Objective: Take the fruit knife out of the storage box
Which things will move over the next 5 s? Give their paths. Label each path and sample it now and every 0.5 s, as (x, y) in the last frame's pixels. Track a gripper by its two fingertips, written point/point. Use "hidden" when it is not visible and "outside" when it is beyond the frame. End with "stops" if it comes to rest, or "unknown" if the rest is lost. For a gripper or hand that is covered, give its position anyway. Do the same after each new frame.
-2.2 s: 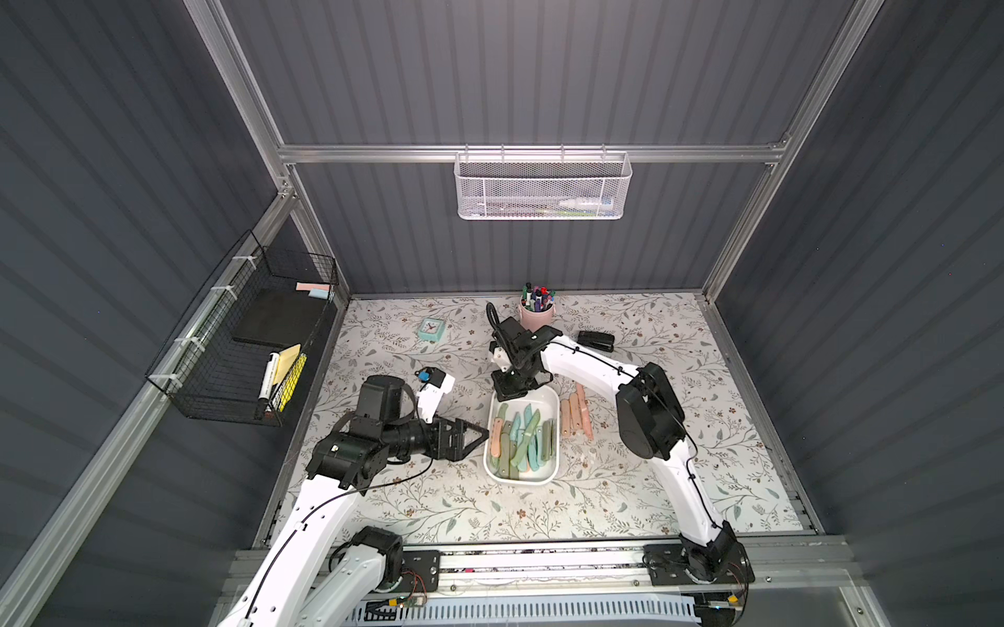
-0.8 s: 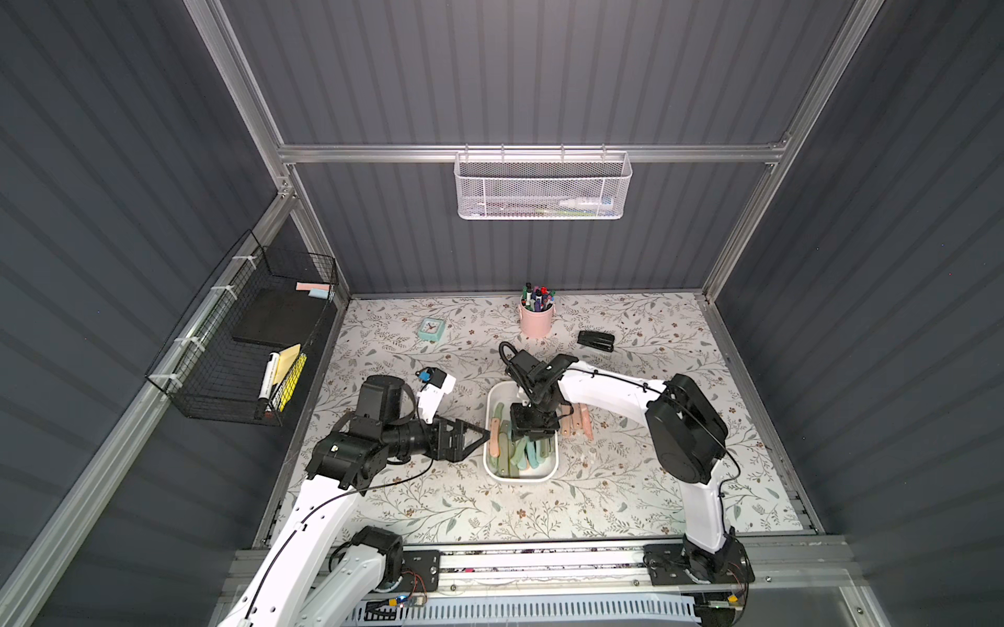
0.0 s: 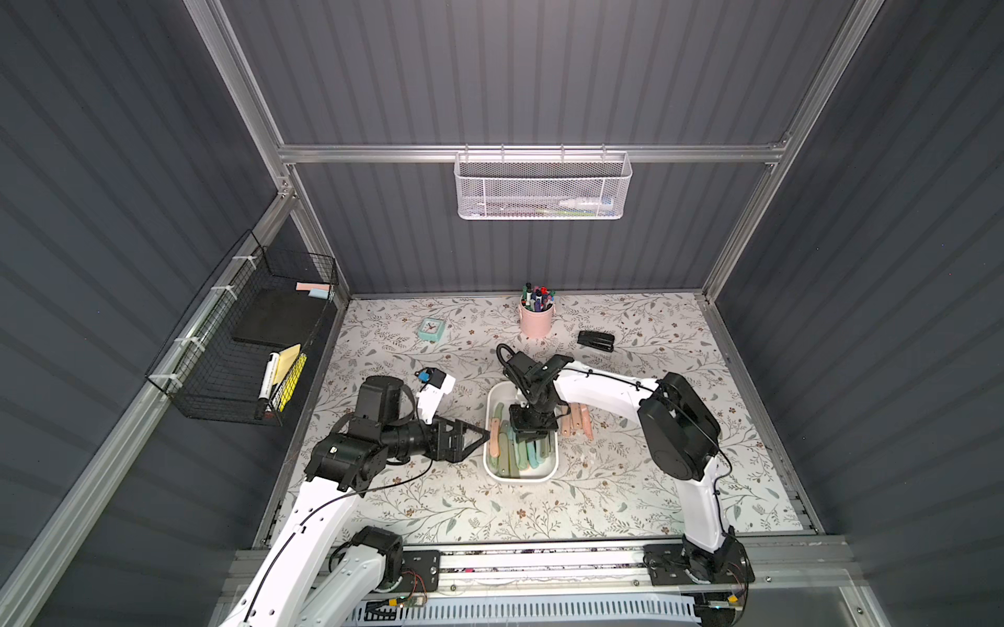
light green fruit knife: (532, 440) (533, 439) (543, 429) (582, 428) (599, 429) stops
right gripper: (521, 437)/(530, 436) (522, 431)/(530, 431) (538, 417)/(546, 417) (578, 419)/(586, 419) (594, 420)/(602, 420) (591, 420)/(599, 420) (591, 417)/(599, 417) (591, 414)/(599, 414) (590, 412)/(598, 413) (590, 414)/(598, 414) (589, 423)/(598, 423)

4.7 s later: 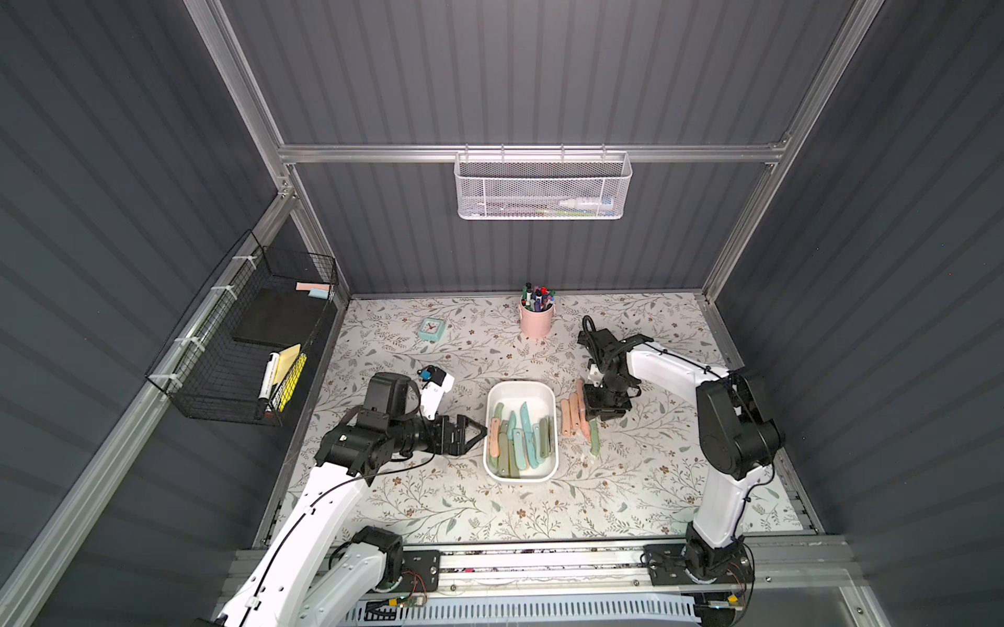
right gripper: (590, 417)/(599, 417) (588, 428)/(598, 428) (589, 427)/(599, 427) (589, 422)/(598, 422) (588, 416)/(598, 416) (589, 404)/(600, 403) (580, 399)/(589, 403) (545, 413)/(554, 427) (518, 429)/(527, 438) (513, 442)/(524, 446) (510, 444)/(521, 447)

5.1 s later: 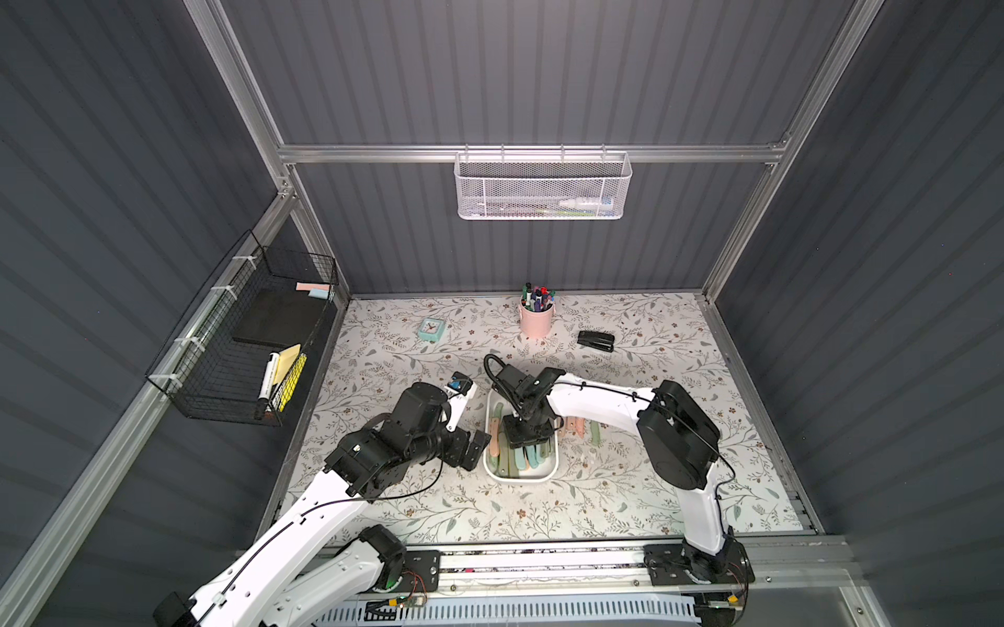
mint fruit knife: (518, 442) (518, 442) (519, 442) (519, 442) (521, 443) (524, 440) (540, 433) (572, 425) (604, 417) stops
right gripper: (510, 444)/(521, 447) (511, 443)/(521, 445) (511, 440)/(521, 441) (512, 440)/(521, 440) (513, 443)/(522, 443) (515, 436)/(524, 435) (531, 428)/(539, 427) (564, 420)/(572, 419) (598, 412)/(606, 412) stops

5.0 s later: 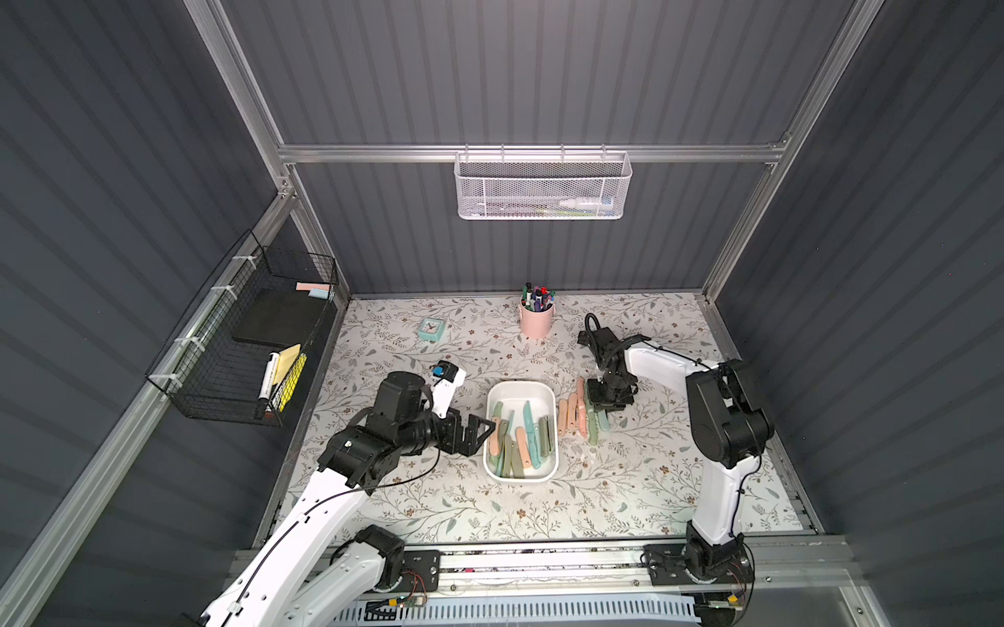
olive green fruit knife: (508, 453) (508, 453) (508, 453) (508, 453) (508, 453) (508, 453) (509, 453) (517, 446) (530, 428) (558, 405) (612, 410)
right gripper: (595, 409)/(602, 409) (595, 404)/(606, 406) (557, 406)/(567, 413) (512, 432)/(522, 439) (501, 444)/(512, 447) (502, 447)/(513, 447) (506, 446)/(513, 446) (512, 434)/(520, 434) (525, 414)/(533, 415) (555, 388)/(563, 391) (610, 396)/(618, 397)

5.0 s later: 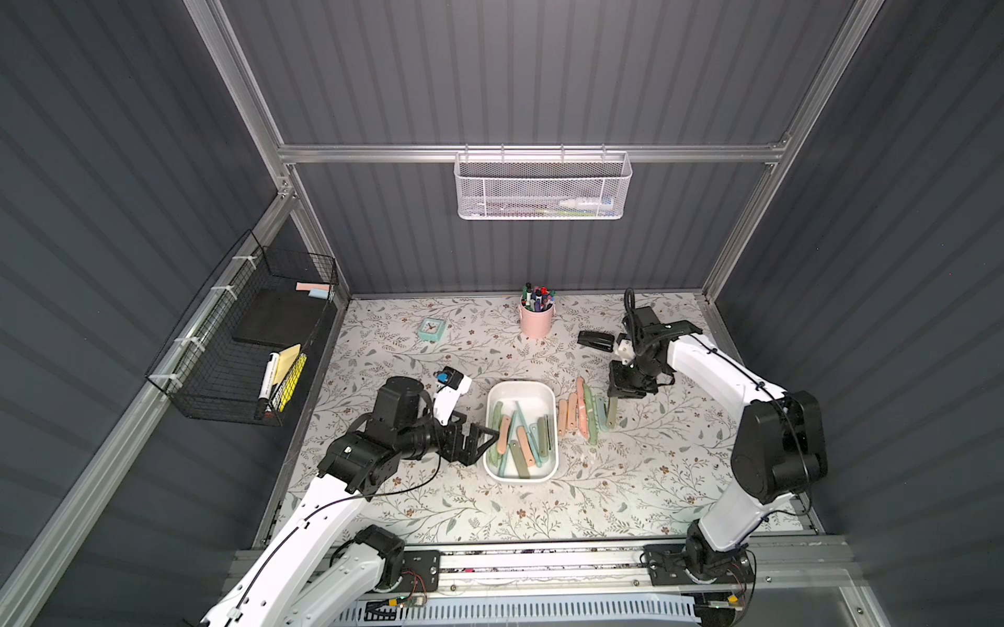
left gripper: (499, 433)/(496, 439) (499, 433)/(496, 439) (499, 433)/(496, 439) (499, 433)/(496, 439) (499, 433)/(496, 439) (488, 423)/(485, 431) stops
right gripper: (610, 395)/(618, 397) (612, 399)/(620, 399) (604, 392)/(612, 392) (599, 389)/(609, 389) (600, 382)/(611, 383) (571, 387)/(580, 395) (522, 420)/(533, 426) (515, 424)/(525, 425) (516, 420)/(526, 420) stops

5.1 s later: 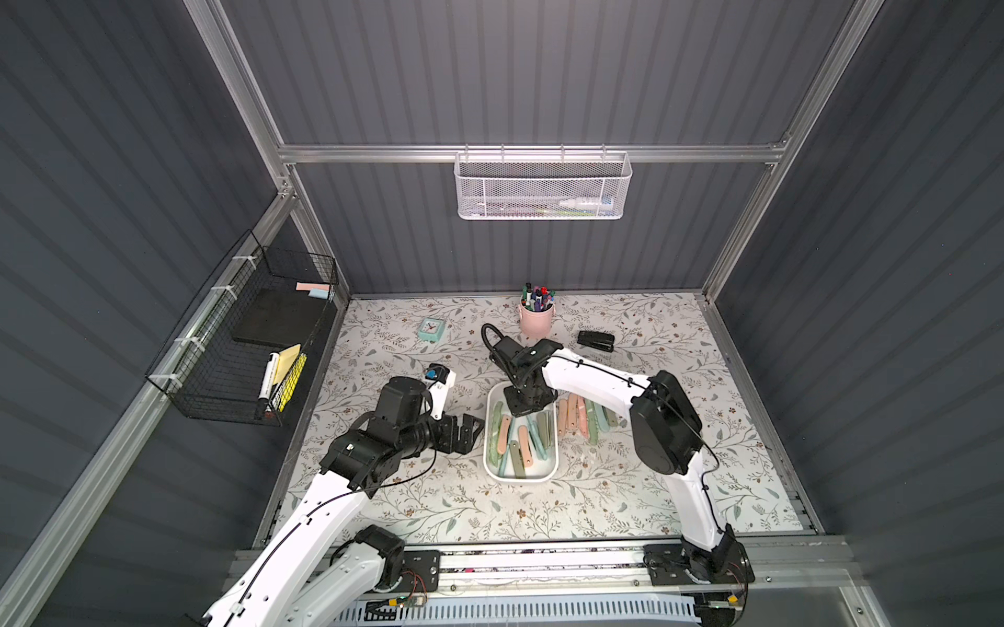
teal fruit knife: (533, 431) (541, 426) (601, 417) (625, 422) (621, 423) stops
right gripper: (522, 415)/(530, 414) (530, 406)/(538, 406) (596, 392)/(604, 395) (620, 398)/(628, 401) (616, 399)/(623, 401) (611, 395)/(620, 398) (608, 389)/(617, 393) (601, 377)/(611, 383) (551, 401)/(562, 404) (517, 417)/(528, 418) (510, 415)/(521, 417)

